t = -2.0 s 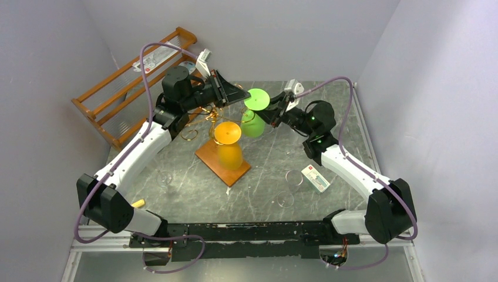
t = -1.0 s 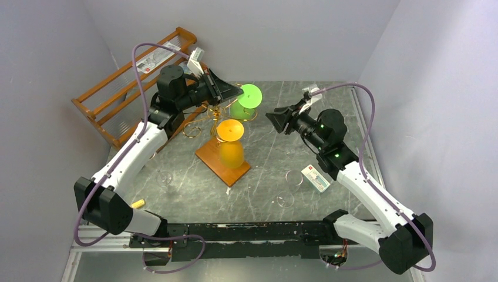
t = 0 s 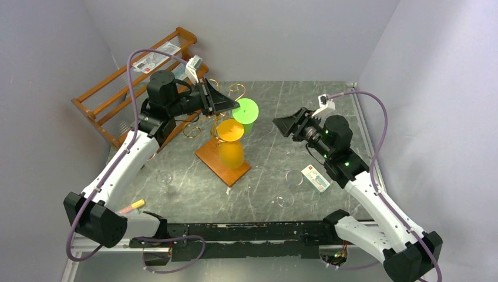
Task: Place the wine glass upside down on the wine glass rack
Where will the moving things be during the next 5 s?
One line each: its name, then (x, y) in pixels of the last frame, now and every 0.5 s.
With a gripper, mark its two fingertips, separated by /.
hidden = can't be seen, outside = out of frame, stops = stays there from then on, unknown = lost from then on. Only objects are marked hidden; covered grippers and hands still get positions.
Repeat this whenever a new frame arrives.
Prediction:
clear wine glass: (295, 138) (295, 138) (295, 138) (295, 138) (295, 138) (295, 138) (295, 138) (295, 138) (299, 116) (306, 78) (309, 70)
robot's left gripper: (238, 105)/(238, 105) (243, 104)/(243, 104) (245, 98)/(245, 98) (237, 98)/(240, 96) (221, 89)/(233, 90) (199, 92)/(217, 103) (198, 99)/(216, 111) (199, 100)/(217, 112) (203, 95)/(221, 105) (228, 75)/(239, 79) (276, 74)/(281, 71)
robot's right gripper: (275, 119)/(284, 120) (281, 120)/(290, 121) (283, 121)/(293, 123) (285, 123)/(295, 125) (293, 125)/(306, 128) (290, 131)/(304, 133) (287, 127)/(299, 128) (290, 127)/(291, 128) (297, 106)/(298, 107) (312, 80)/(313, 80) (324, 82)/(324, 81)

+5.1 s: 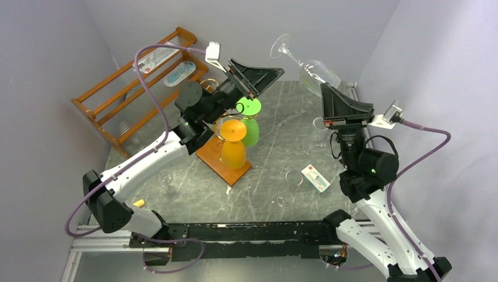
clear wine glass: (310, 70) (311, 74) (309, 74) (303, 75) (291, 80) (237, 84) (198, 117) (194, 143) (203, 155) (207, 154) (208, 149)
robot's left gripper: (278, 73)/(282, 70) (295, 65)/(300, 63) (300, 63)/(301, 62) (299, 59)/(299, 59) (290, 65)/(291, 65) (245, 73)/(246, 73) (194, 107)/(196, 107) (203, 141)/(204, 141) (209, 147)/(210, 148) (212, 145)/(213, 145) (213, 138)/(214, 139)
robot's right gripper: (325, 83)/(325, 82) (330, 90)/(330, 89) (327, 93)/(327, 92) (322, 94)/(322, 94) (316, 98)/(319, 93) (324, 101)/(329, 98) (318, 101)/(324, 101) (303, 103)/(311, 104) (265, 100)/(274, 96) (236, 107)/(245, 99) (214, 103)/(222, 95)

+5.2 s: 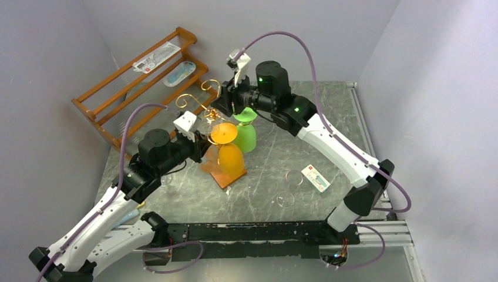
green plastic wine glass: (245, 132) (240, 135) (238, 138) (241, 142) (246, 144) (245, 144) (240, 145) (239, 146) stops
orange plastic wine glass: (228, 150) (221, 151) (217, 152) (215, 152) (217, 148) (216, 144) (211, 141) (209, 139) (208, 137) stops
gold wire glass rack with wooden base: (218, 136) (214, 136) (213, 136) (215, 135) (220, 133) (223, 131) (226, 130) stops
clear wine glass: (208, 147) (204, 144) (202, 143) (201, 141) (203, 134) (206, 127) (204, 120) (205, 116) stops
robot's left gripper: (211, 138)/(212, 139) (206, 135)/(207, 135) (204, 134)/(205, 135) (202, 134)/(203, 134) (208, 128)/(209, 128) (209, 121)/(210, 121) (203, 112)/(204, 112) (205, 113)/(206, 113) stops
robot's right gripper: (211, 104)/(218, 97) (210, 113)/(215, 106) (205, 112)/(207, 108) (211, 108)/(211, 108) (224, 105)/(224, 105) (227, 104)/(227, 104) stops

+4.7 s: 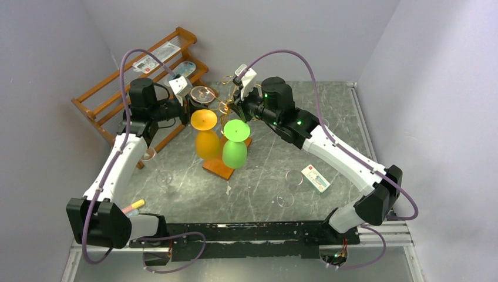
robot's left gripper: (208, 109)/(209, 110) (207, 111)/(208, 112) (209, 109)/(210, 109) (213, 108)/(213, 108) (213, 103)/(214, 103) (208, 97)/(208, 98) (202, 102)/(203, 103) (198, 105)/(205, 109) (185, 113)/(197, 117) (163, 120)/(181, 120) (145, 143)/(158, 139)
robot's right gripper: (228, 104)/(228, 104) (228, 104)/(228, 104) (228, 103)/(229, 103) (228, 103)/(228, 103) (228, 103)/(228, 103) (228, 103)/(228, 103) (228, 103)/(228, 103) (227, 102)/(228, 100) (225, 98)/(233, 90) (269, 96)/(283, 90) (270, 124)/(282, 121)

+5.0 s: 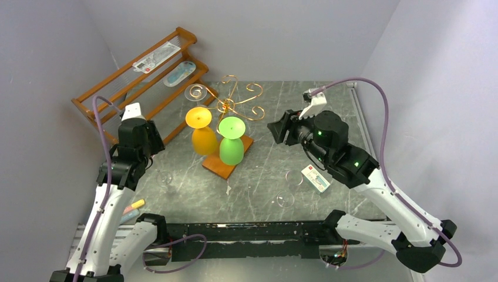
clear champagne flute: (156, 165) (156, 165) (155, 158) (140, 129) (135, 67) (206, 37) (246, 59) (268, 74) (265, 76) (274, 79) (321, 94)
robot's left gripper: (145, 143)/(158, 139) (148, 151)/(157, 147) (154, 149)/(154, 149) (140, 119)/(141, 118) (131, 66)/(132, 66) (178, 39)/(178, 39) (235, 62)/(235, 63) (234, 75)/(234, 76) (232, 80)/(232, 81) (230, 88)/(230, 103) (227, 97)/(232, 120)
robot's right gripper: (270, 124)/(282, 121) (268, 126)/(280, 124) (272, 124)/(284, 122) (273, 119)/(285, 117) (266, 99)/(277, 97) (262, 81)/(269, 82) (264, 75)/(268, 77) (278, 72)/(277, 75) (278, 69)/(278, 69) (292, 69)/(292, 69) (339, 85)/(339, 85)

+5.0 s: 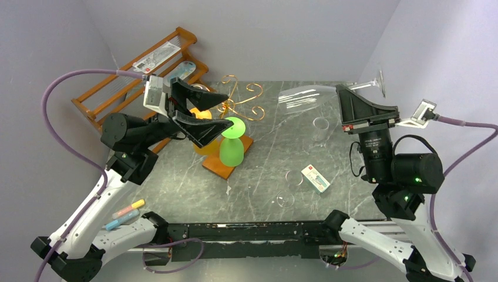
clear champagne flute: (322, 95) (311, 108) (298, 119) (290, 122) (281, 125) (278, 129) (272, 126) (269, 124) (270, 124) (274, 122) (270, 119)
robot's left gripper: (227, 97)/(232, 121) (238, 85)/(245, 107) (270, 95)/(274, 99) (281, 99)/(285, 98) (283, 106)/(285, 105) (279, 108)/(280, 108) (273, 104)/(273, 104) (269, 102)/(269, 101) (269, 103)/(269, 99) (260, 100)/(262, 89) (213, 76)/(227, 86)
robot's right gripper: (340, 85)/(340, 85) (315, 97)/(315, 97) (292, 111)/(292, 111) (285, 112)/(286, 112) (274, 116)/(275, 116) (270, 119)/(276, 113) (271, 124)/(277, 118) (265, 122)/(271, 116) (267, 122)/(273, 116) (274, 121)/(280, 116) (276, 118)/(282, 114)

